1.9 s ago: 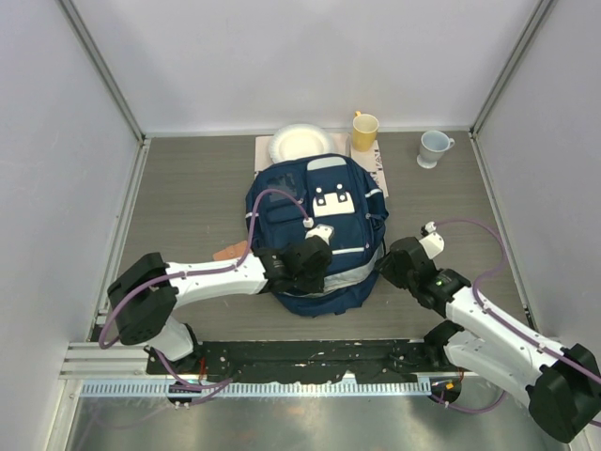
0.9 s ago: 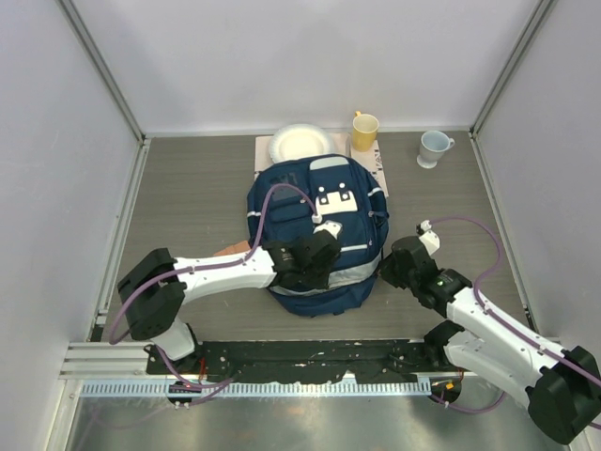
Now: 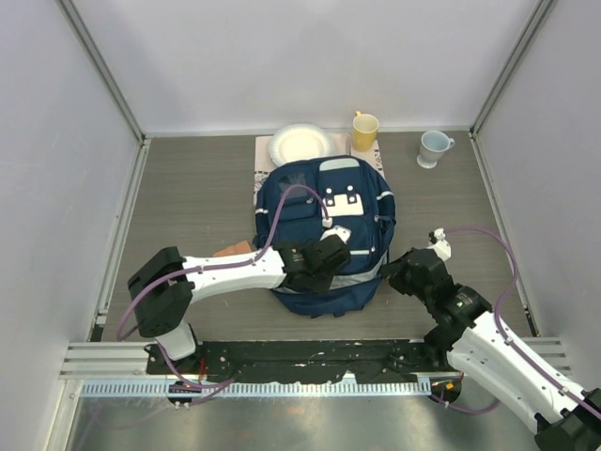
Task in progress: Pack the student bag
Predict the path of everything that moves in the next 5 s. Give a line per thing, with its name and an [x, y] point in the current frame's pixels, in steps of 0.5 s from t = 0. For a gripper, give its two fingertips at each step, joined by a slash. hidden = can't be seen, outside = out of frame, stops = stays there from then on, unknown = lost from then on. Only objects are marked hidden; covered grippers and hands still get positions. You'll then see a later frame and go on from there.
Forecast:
navy blue backpack: [325, 234] [327, 234] [327, 235] [327, 235] [330, 235] [338, 236] [339, 237] [340, 240] [333, 240] [328, 240] [326, 240]
brown leather wallet: [234, 258] [234, 258] [236, 257] hidden hidden [236, 261] [236, 261] [236, 261] [226, 262] [219, 262] [219, 262]
robot's left gripper: [324, 283]/[324, 283] [315, 287]/[331, 297] [286, 256]/[319, 269] [263, 251]/[296, 257] [261, 253]/[295, 258] [248, 252]/[279, 251] [265, 237]/[287, 233] [279, 243]/[279, 243] [286, 285]/[286, 285] [289, 288]/[289, 288] [291, 285]/[291, 285]
robot's right gripper: [382, 269]/[382, 269] [385, 263]/[387, 265] [379, 252]/[398, 269] [365, 268]/[385, 285] [385, 275]/[386, 275] [406, 265]/[407, 266] [404, 268]/[405, 268] [409, 266]/[410, 267] [405, 237]/[406, 237] [385, 207]/[412, 214] [380, 240]/[404, 250]

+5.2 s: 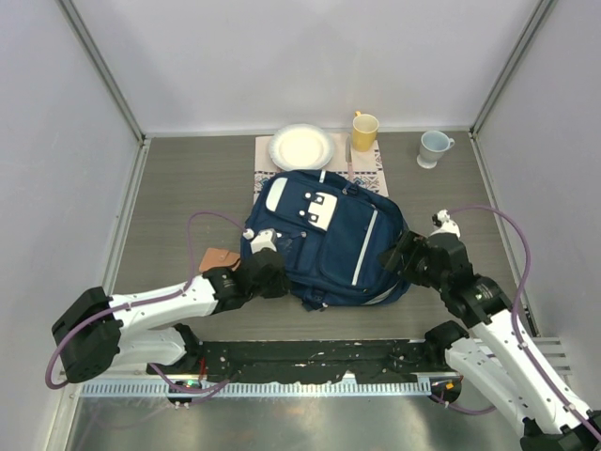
robot's right gripper: [379, 257]/[403, 267] [378, 262]/[404, 269] [336, 274]/[371, 270] [331, 287]/[369, 284] [344, 297]/[370, 296] [344, 308]/[362, 308] [335, 307]/[348, 307] [328, 303]/[343, 301] [322, 300]/[340, 299] [325, 294]/[336, 293] [332, 292]/[333, 292]

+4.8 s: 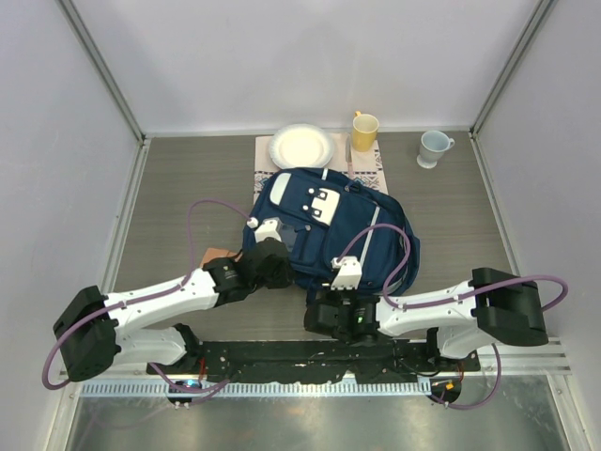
navy blue backpack: [330, 235] [326, 233] [323, 234] [321, 234] [321, 234] [321, 234] [320, 234] [311, 234] [310, 238] [309, 243] [314, 243]
robot's left gripper: [295, 274]/[295, 274] [283, 265]/[283, 265] [258, 260]/[285, 256] [271, 284]/[298, 276] [291, 295]/[316, 284] [305, 292]/[327, 279] [318, 294]/[320, 293] [294, 289]/[294, 289] [275, 289]/[275, 289] [283, 294]/[283, 294] [269, 279]/[283, 279]
robot's right gripper: [331, 291]/[331, 291] [345, 299]/[345, 299] [341, 310]/[342, 310] [339, 309]/[340, 309] [339, 306]/[339, 306] [339, 307]/[340, 306] [336, 308]/[337, 308] [343, 307]/[343, 307] [338, 313]/[339, 313] [336, 328]/[337, 327] [322, 329]/[323, 328]

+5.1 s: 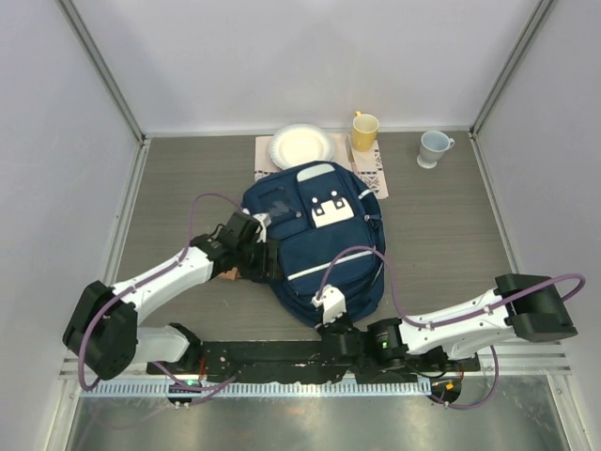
navy blue backpack: [315, 242] [312, 243] [312, 243] [308, 245] [302, 247] stops
robot's left gripper: [265, 278]/[284, 278] [254, 293]/[275, 284] [279, 310]/[295, 303] [280, 303]/[280, 303] [251, 300]/[251, 300] [236, 294]/[243, 291] [249, 275]/[277, 273] [312, 287]/[332, 306] [326, 302]/[341, 319] [328, 305]/[328, 305] [310, 305]/[310, 305]
robot's right gripper: [321, 329]/[321, 328] [307, 323]/[308, 322] [304, 325]/[305, 324] [308, 325]/[308, 324] [327, 317]/[328, 317] [343, 308]/[344, 307] [345, 307]/[346, 307] [345, 307]/[346, 307] [345, 306]/[346, 306] [348, 305]/[349, 305] [351, 293]/[351, 293]

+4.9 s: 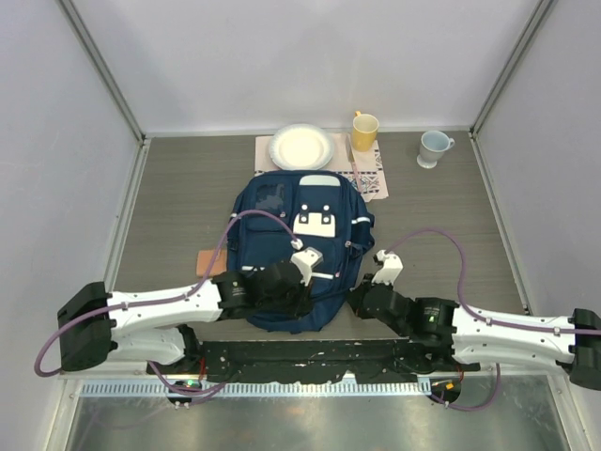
navy blue backpack: [298, 248] [298, 247] [301, 248] [305, 248] [343, 243] [338, 233] [325, 238] [325, 238] [324, 238] [324, 239] [333, 239]
robot's left gripper: [310, 305]/[310, 305] [301, 299]/[301, 299] [296, 296]/[296, 296] [299, 299]/[299, 299] [325, 295]/[325, 295] [295, 273]/[296, 273] [256, 281]/[282, 282] [266, 282]/[292, 283] [278, 279]/[304, 279] [278, 284]/[303, 281] [285, 281]/[296, 280]
robot's right gripper: [350, 295]/[351, 295] [360, 273]/[360, 273] [360, 263]/[361, 263] [364, 262]/[365, 262] [401, 265]/[402, 265] [381, 268]/[386, 270] [390, 254]/[407, 263] [366, 246]/[383, 255] [368, 236]/[384, 245] [360, 236]/[377, 247] [373, 240]/[374, 241]

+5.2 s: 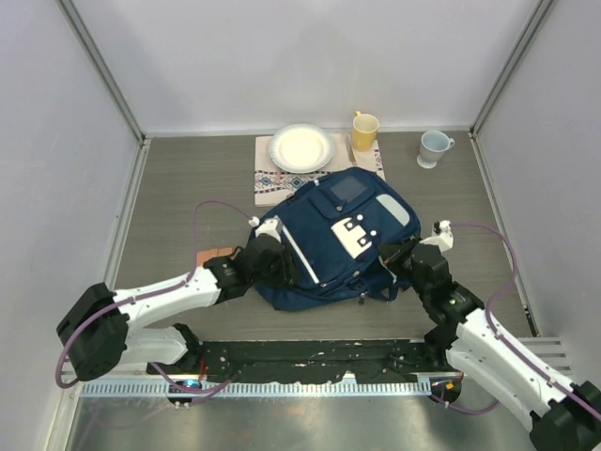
robot's left gripper: [288, 274]/[300, 273] [283, 257]/[304, 253] [299, 272]/[325, 267] [308, 271]/[336, 260] [320, 283]/[345, 268] [329, 292]/[350, 277] [333, 288]/[343, 278] [331, 290]/[341, 280] [329, 290]/[335, 284] [322, 289]/[328, 282] [315, 287]/[322, 281]
robot's right gripper: [380, 247]/[380, 247] [385, 257]/[385, 258] stops

